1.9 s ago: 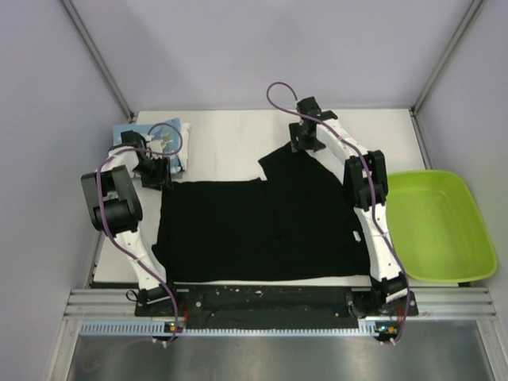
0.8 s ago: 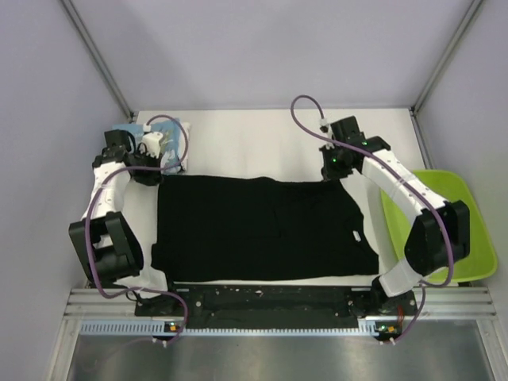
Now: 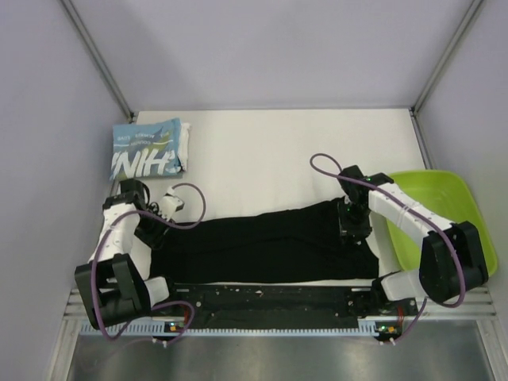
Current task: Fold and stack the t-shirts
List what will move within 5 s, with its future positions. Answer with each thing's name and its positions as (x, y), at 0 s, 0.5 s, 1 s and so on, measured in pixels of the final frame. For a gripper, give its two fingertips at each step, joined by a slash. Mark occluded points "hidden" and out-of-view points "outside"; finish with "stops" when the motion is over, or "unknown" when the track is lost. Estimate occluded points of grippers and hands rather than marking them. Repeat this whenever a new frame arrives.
black t-shirt: (268, 248) (268, 248) (268, 248) (268, 248) (263, 244) (262, 245) (265, 249) (266, 250) (266, 249) (267, 246) (266, 231)
robot's left gripper: (153, 241)/(160, 248) (163, 233)/(171, 247) (170, 242)/(176, 256) (171, 248)/(171, 248) (167, 211)/(167, 211) (170, 234)/(170, 234) (165, 236)/(166, 241) (167, 212)/(175, 236) (245, 223)/(243, 234) (204, 212)/(207, 218) (172, 220)/(176, 224)
robot's right gripper: (344, 241)/(354, 241) (326, 212)/(340, 212) (306, 212)/(317, 211) (313, 216)/(314, 216) (321, 209)/(322, 209) (318, 236)/(319, 236) (306, 255)/(307, 255) (290, 257)/(303, 254) (334, 240)/(349, 246) (342, 205)/(352, 208) (345, 187)/(346, 187)

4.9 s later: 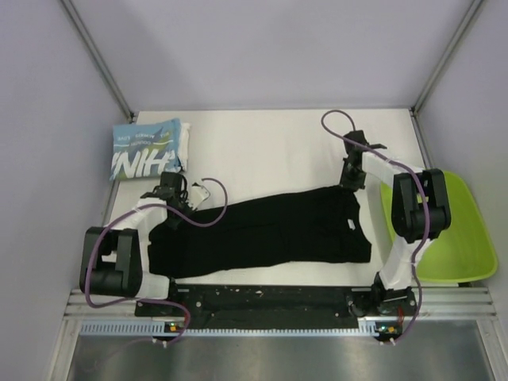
black t-shirt: (266, 233) (268, 222) (268, 221) (268, 221) (268, 221) (268, 220) (266, 213) (265, 203) (269, 195) (277, 196) (280, 198)
robot's left gripper: (172, 220)/(176, 224) (167, 212)/(177, 224) (200, 219)/(200, 219) (201, 234)/(201, 234) (198, 254)/(198, 254) (176, 234)/(176, 234) (180, 246)/(180, 246) (184, 237)/(184, 237) (192, 243)/(192, 243) (222, 260)/(222, 265) (226, 251)/(220, 271)
robot's right gripper: (347, 192)/(348, 192) (338, 162)/(348, 162) (333, 189)/(333, 189) (339, 215)/(340, 215) (340, 214)/(341, 214) (350, 211)/(351, 211) (337, 163)/(337, 163) (345, 159)/(348, 159) (325, 159)/(327, 160) (319, 130)/(334, 138) (284, 225)/(288, 202)

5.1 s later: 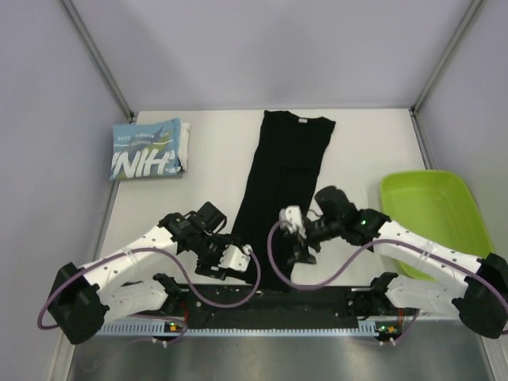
black t-shirt: (280, 198) (280, 198) (281, 196) (285, 181) (286, 173) (286, 171) (287, 171) (287, 171) (287, 171) (288, 177) (280, 212)
robot's left gripper: (227, 253)/(218, 276) (226, 263)/(219, 278) (226, 265)/(226, 265) (237, 230)/(237, 230) (251, 181)/(251, 181) (251, 179)/(251, 179) (247, 134)/(252, 142) (246, 190)/(245, 202) (246, 206)/(243, 220) (243, 220)/(243, 220) (225, 244)/(225, 244)
robot's right gripper: (288, 261)/(284, 237) (292, 288)/(282, 273) (285, 284)/(285, 283) (295, 242)/(295, 241) (310, 193)/(310, 193) (312, 188)/(313, 187) (318, 163)/(325, 157) (304, 207)/(309, 191) (304, 237)/(304, 222) (302, 235)/(302, 234) (299, 258)/(298, 257)

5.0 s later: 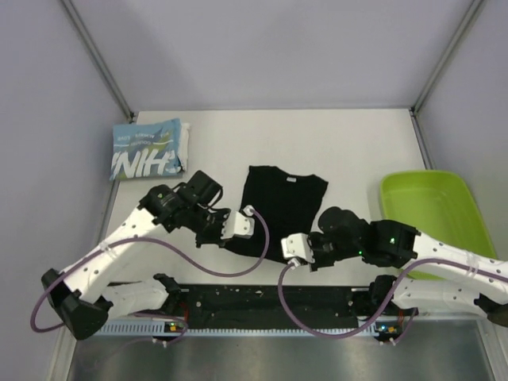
black t-shirt: (279, 214) (272, 222) (276, 214) (276, 214) (276, 213) (274, 211) (272, 209) (253, 197) (216, 175) (182, 153) (162, 145)
robot's left gripper: (224, 244)/(224, 244) (234, 194)/(234, 194) (252, 176)/(252, 176) (242, 158)/(247, 166) (229, 173)/(249, 183) (236, 188)/(255, 189) (250, 188)/(250, 188) (227, 179)/(227, 179) (198, 147)/(198, 147) (171, 129)/(171, 129) (140, 119)/(140, 119)
robot's right gripper: (299, 258)/(298, 257) (312, 208)/(312, 207) (320, 191)/(321, 190) (321, 183)/(326, 180) (322, 190)/(333, 190) (310, 203)/(314, 205) (305, 193)/(314, 195) (315, 180)/(341, 179) (321, 191)/(347, 189) (323, 193)/(350, 190) (324, 195)/(351, 191)

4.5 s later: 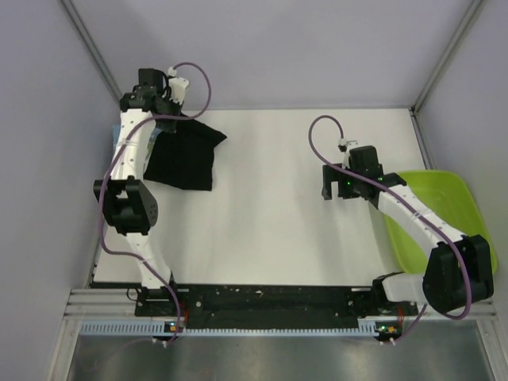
black t-shirt: (182, 153) (162, 146) (151, 142) stops
robot's left gripper: (172, 129)/(172, 129) (140, 119)/(140, 119) (122, 112)/(122, 112) (109, 118)/(115, 121) (125, 116)/(140, 122) (166, 115)/(179, 120) (174, 116)/(174, 116) (181, 112)/(183, 113) (179, 110)/(201, 119) (172, 120)/(196, 134) (173, 200)/(196, 211)
robot's right gripper: (323, 193)/(350, 190) (324, 195)/(351, 191) (325, 194)/(352, 191) (326, 196)/(353, 192) (323, 199)/(349, 195) (322, 200)/(349, 195) (323, 201)/(349, 196) (323, 202)/(349, 198) (323, 203)/(349, 199) (323, 201)/(350, 197) (329, 203)/(356, 201)

